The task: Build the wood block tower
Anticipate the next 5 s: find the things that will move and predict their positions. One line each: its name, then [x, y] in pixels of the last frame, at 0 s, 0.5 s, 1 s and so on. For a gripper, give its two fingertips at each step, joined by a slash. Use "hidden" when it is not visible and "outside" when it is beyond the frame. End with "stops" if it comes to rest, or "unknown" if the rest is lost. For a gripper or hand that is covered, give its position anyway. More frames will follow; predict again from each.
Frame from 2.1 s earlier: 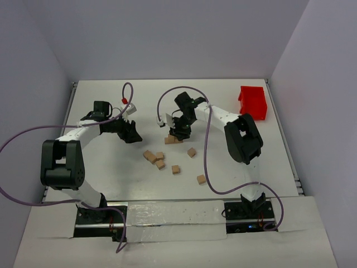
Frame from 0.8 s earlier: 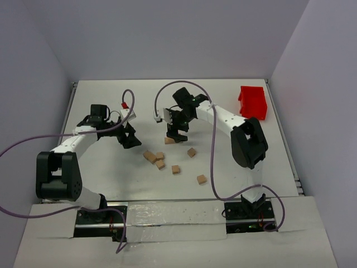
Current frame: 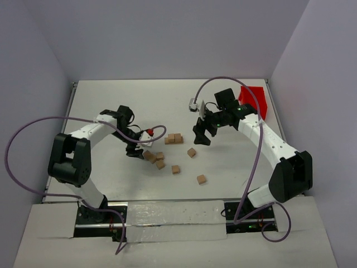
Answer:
wooden cube: [147, 155] [147, 155] [148, 155] [152, 134] [165, 127] [172, 129] [176, 131] [177, 133] stops
robot's left gripper: [149, 147]/[144, 159] [152, 151]/[146, 161] [149, 154]/[146, 158] [152, 133]/[152, 138] [165, 123]/[166, 127] [174, 126]/[175, 131] [177, 129]/[178, 134] [178, 130]/[179, 135] stops
robot's right gripper: [194, 142]/[199, 126] [199, 147]/[204, 132] [198, 148]/[204, 133] [204, 146]/[213, 133] [207, 144]/[218, 133] [209, 144]/[221, 133] [212, 142]/[224, 133] stops

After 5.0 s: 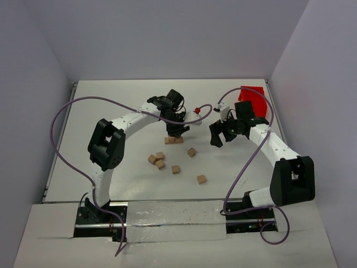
wooden cube: [152, 159] [152, 159] [152, 159] [152, 159] [152, 159] [152, 159] [154, 159] [160, 143] [165, 137] [168, 135] [169, 135]
robot's left gripper: [179, 132]/[179, 137] [179, 131]/[179, 138] [178, 128]/[179, 140] [156, 121]/[156, 135] [153, 146]/[149, 159] [156, 151]/[151, 163] [155, 156]/[152, 163] [160, 140]/[159, 146] [167, 134]/[168, 139] [168, 132]/[169, 137] [170, 132]/[170, 138]

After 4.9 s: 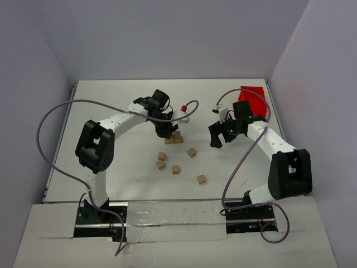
robot's left gripper: [169, 133]/[170, 138] [171, 133]/[171, 138] [171, 133]/[172, 138] [171, 132]/[171, 139] [171, 132]/[172, 138] [171, 129]/[172, 141] [163, 125]/[166, 142] [137, 108]/[148, 124] [119, 116]/[136, 126] stops
robot's right gripper: [211, 145]/[224, 136] [212, 145]/[224, 137] [212, 146]/[224, 137] [212, 146]/[224, 137] [212, 146]/[224, 137] [212, 145]/[224, 137] [212, 146]/[224, 137] [210, 145]/[221, 135] [191, 151]/[202, 140] [189, 153]/[199, 145] [189, 153]/[197, 147]

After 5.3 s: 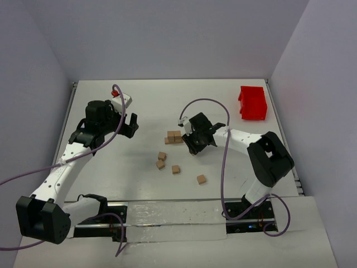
wooden cube: [193, 152] [189, 138] [184, 130] [182, 129] [181, 130] [179, 131] stops
robot's left gripper: [122, 117]/[138, 126] [132, 121]/[145, 132] [136, 123]/[146, 133] [132, 123]/[143, 131] stops
robot's right gripper: [191, 152]/[195, 148] [191, 147]/[193, 141] [184, 131]/[185, 125] [182, 131]/[182, 125] [180, 133]/[180, 127] [178, 134]/[178, 128] stops

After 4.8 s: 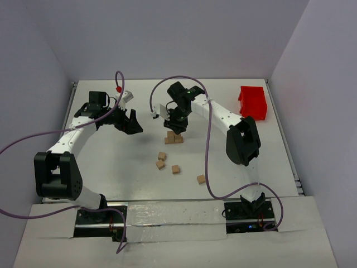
wooden cube: [162, 156] [162, 156] [162, 156] [162, 156] [162, 156] [162, 156] [162, 150] [165, 137] [168, 130] stops
robot's left gripper: [132, 123]/[143, 130] [133, 123]/[143, 130] [133, 123]/[142, 133] [148, 135]/[149, 146] [160, 149]/[157, 159] [163, 149]/[161, 158] [163, 151]/[162, 156] [167, 127]/[167, 132] stops
robot's right gripper: [177, 134]/[176, 128] [177, 137]/[176, 125] [175, 136]/[175, 119] [186, 116]/[192, 98] [209, 126]/[220, 114] [209, 126]/[220, 114] [209, 130]/[219, 119] [208, 133]/[218, 124] stops

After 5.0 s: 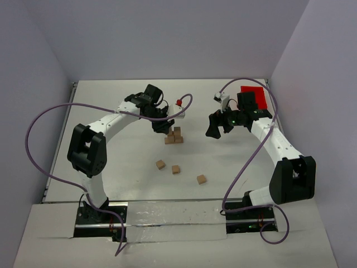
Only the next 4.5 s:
robot's left gripper: [168, 128]/[168, 133] [168, 129]/[169, 134] [169, 129]/[170, 134] [170, 129]/[171, 134] [170, 128]/[171, 134] [169, 124]/[170, 136] [156, 137]/[154, 150] [166, 159]/[158, 169] [166, 161]/[159, 170] [164, 162]/[158, 168]

